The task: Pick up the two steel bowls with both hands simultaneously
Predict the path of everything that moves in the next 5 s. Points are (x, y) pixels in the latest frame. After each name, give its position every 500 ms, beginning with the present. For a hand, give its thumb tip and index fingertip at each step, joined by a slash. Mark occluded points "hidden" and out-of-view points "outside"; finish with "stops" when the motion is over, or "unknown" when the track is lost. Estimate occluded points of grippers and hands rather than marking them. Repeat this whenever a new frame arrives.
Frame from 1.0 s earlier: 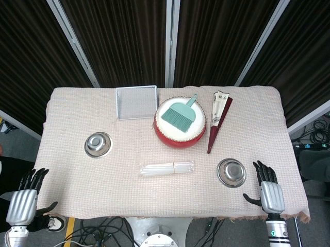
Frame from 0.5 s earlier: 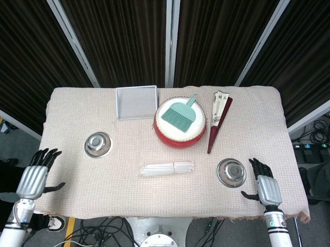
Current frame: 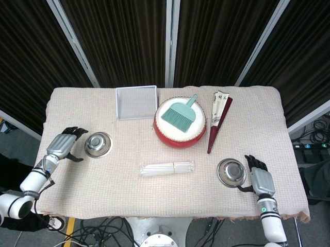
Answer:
steel bowl: (98, 145) (98, 145) (98, 145) (98, 146) (95, 136) (83, 132) (119, 144) (135, 141) (143, 139) (105, 134) (82, 150)
steel bowl: (232, 172) (232, 172) (230, 171) (230, 170) (233, 162) (231, 145) (185, 143) (167, 139) (156, 138) (181, 141) (231, 168)
left robot hand: (83, 160)/(88, 131) (87, 155)/(95, 129) (97, 155)/(106, 130) (100, 155)/(105, 135) (96, 148)/(101, 125) (89, 148)/(83, 115) (124, 161)/(120, 127) (139, 156)/(136, 123) (146, 155)/(144, 122) (110, 149)/(106, 117) (83, 162)/(86, 137)
right robot hand: (238, 186)/(245, 155) (232, 185)/(237, 154) (229, 181)/(233, 153) (229, 180)/(231, 157) (230, 173)/(235, 150) (226, 162)/(239, 132) (181, 161)/(187, 129) (167, 156)/(170, 125) (155, 154)/(158, 122) (181, 156)/(186, 126) (229, 180)/(236, 155)

